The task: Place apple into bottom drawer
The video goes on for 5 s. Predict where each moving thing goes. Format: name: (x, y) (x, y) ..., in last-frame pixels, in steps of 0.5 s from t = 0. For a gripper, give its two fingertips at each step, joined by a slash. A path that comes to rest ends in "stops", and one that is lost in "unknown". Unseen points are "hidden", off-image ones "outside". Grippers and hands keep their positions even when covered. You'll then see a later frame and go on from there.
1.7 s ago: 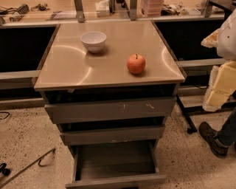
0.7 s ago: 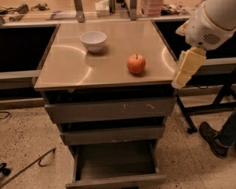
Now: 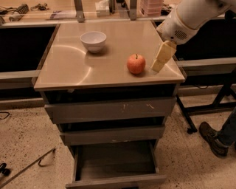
red apple: (136, 64) (136, 64) (136, 64) (136, 64) (136, 64) (135, 66) (135, 66) (135, 67) (137, 68) (141, 73) (144, 88)
robot gripper: (153, 72)/(156, 29) (144, 70)/(151, 30) (138, 70)/(146, 34) (133, 73)/(141, 39) (133, 79)/(139, 47) (132, 75)/(135, 54) (131, 74)/(134, 57) (132, 74)/(134, 58) (135, 76)/(135, 58) (140, 83)/(138, 62) (143, 99)/(140, 77)

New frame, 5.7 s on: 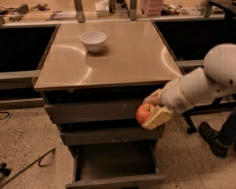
red apple: (147, 115) (148, 148) (146, 157) (141, 162) (136, 166) (133, 169) (132, 169) (130, 165) (128, 162) (127, 160) (126, 159)
robot gripper: (146, 127)/(143, 103) (147, 159)/(143, 137) (145, 168)/(141, 146) (140, 173)/(137, 151) (135, 177)/(133, 156) (132, 180)/(130, 159) (131, 179)/(129, 158) (129, 175)/(127, 155) (126, 171)/(125, 152) (125, 169)/(124, 151) (125, 167)/(123, 151)

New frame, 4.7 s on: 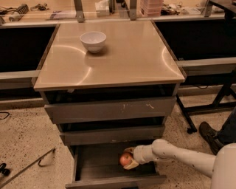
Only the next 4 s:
robot gripper: (125, 168)/(124, 151) (124, 167)/(123, 151) (124, 166)/(122, 150) (126, 168)/(124, 152) (127, 170)/(126, 155) (127, 171)/(126, 155) (128, 171)/(126, 155) (129, 173)/(128, 151) (129, 175)/(129, 146)

